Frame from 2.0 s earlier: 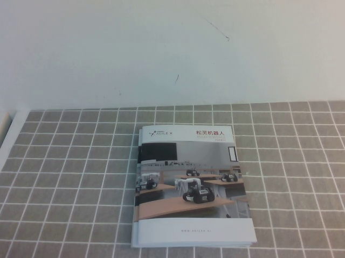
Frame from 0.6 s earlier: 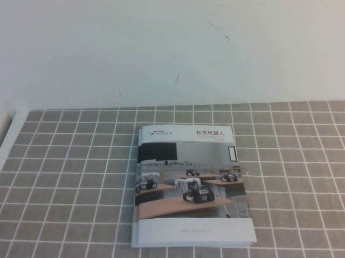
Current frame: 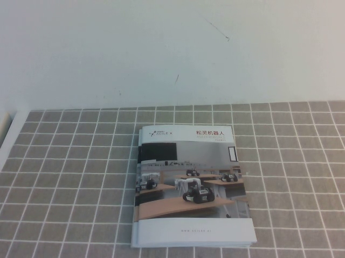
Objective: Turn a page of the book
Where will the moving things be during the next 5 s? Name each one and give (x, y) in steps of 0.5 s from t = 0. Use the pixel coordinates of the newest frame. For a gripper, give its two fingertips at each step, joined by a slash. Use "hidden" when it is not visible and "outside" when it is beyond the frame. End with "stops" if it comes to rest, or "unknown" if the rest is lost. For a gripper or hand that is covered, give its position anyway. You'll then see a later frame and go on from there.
AgileX robot brochure: (193, 183) (193, 183) (193, 183) (193, 183) (193, 183) (192, 182) (192, 181) (191, 179) (190, 176) (189, 174) (189, 173)
robot's left gripper: outside (21, 126)/(21, 126) (114, 147)/(114, 147) (156, 182)/(156, 182) (146, 178)/(146, 178) (147, 180)/(147, 180) (148, 181)/(148, 181) (148, 182)/(148, 182) (148, 182)/(148, 182) (148, 182)/(148, 182) (151, 179)/(151, 179)
robot's right gripper: outside outside (294, 170)/(294, 170) (243, 176)/(244, 175) (240, 180)/(251, 176) (236, 197)/(247, 194) (226, 182)/(236, 180) (208, 163)/(217, 163) (196, 150)/(202, 151) (194, 143)/(199, 143) (185, 143)/(189, 145)

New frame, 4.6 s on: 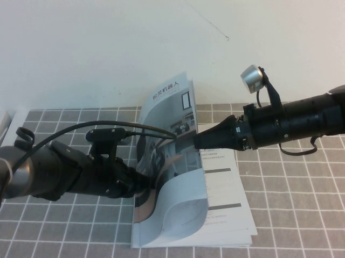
AgileX robot brochure: (189, 174) (189, 173) (188, 173) (188, 174) (188, 174) (188, 174) (187, 172) (178, 172) (164, 172) (155, 162) (158, 155)
white booklet with photo cover: (191, 185) (191, 185) (191, 185) (191, 185) (191, 185) (191, 185) (191, 185) (189, 186) (185, 187) (207, 188) (220, 183)
white booklet: (191, 186) (191, 186) (191, 186) (191, 186) (191, 186) (191, 186) (191, 186) (190, 186) (189, 187) (210, 187) (222, 183)
robot's left gripper: (148, 182)/(148, 182) (152, 172)/(152, 172) (160, 128)/(160, 128) (207, 168)/(207, 168) (243, 203)/(243, 203) (223, 201)/(223, 201) (205, 169)/(205, 169) (158, 156)/(158, 156) (145, 154)/(145, 154) (116, 144)/(116, 144) (119, 157)/(119, 157)
robot's right gripper: (193, 141)/(197, 142) (185, 143)/(189, 144) (181, 122)/(184, 124) (161, 127)/(165, 127) (161, 127)/(165, 127) (161, 130)/(166, 129) (164, 135)/(168, 132) (189, 163)/(195, 156) (176, 204)/(177, 203) (208, 208)/(208, 208) (232, 188)/(233, 187)

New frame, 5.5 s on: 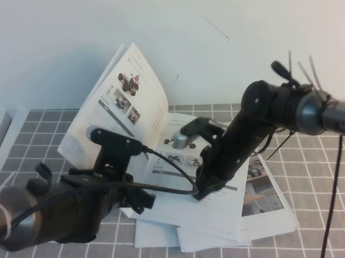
AgileX robot brochure: (154, 152) (164, 156) (178, 163) (176, 163) (170, 162) (164, 161) (163, 161) (161, 162) (165, 165) (171, 169) (175, 172)
white booklet with photo cover: (220, 183) (231, 180) (244, 177) (239, 177) (229, 179) (218, 181) (217, 181) (217, 182) (224, 183) (232, 184) (237, 184)
robot's left gripper: (125, 176)/(125, 176) (116, 178)/(116, 178) (126, 179)/(126, 179) (129, 186)/(129, 186) (130, 187)/(130, 187) (134, 192)/(134, 192) (150, 187)/(150, 187) (133, 165)/(133, 165) (132, 168)/(132, 168) (132, 134)/(132, 134) (181, 134)/(181, 134)
robot's right gripper: (195, 197)/(195, 196) (233, 211)/(233, 210) (257, 162)/(257, 162) (295, 177)/(295, 177) (308, 186)/(308, 185) (274, 186)/(274, 186) (277, 128)/(277, 128) (193, 165)/(193, 165) (212, 190)/(212, 190) (229, 121)/(229, 121) outside

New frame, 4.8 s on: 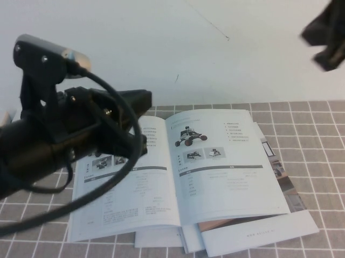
robot's left gripper: (150, 96)/(150, 96) (168, 176)/(168, 176) (122, 143)/(122, 143) (114, 136)/(114, 136) (114, 137)/(114, 137) outside outside outside outside outside outside
robot's right gripper: (312, 38)/(312, 38) outside outside outside stops

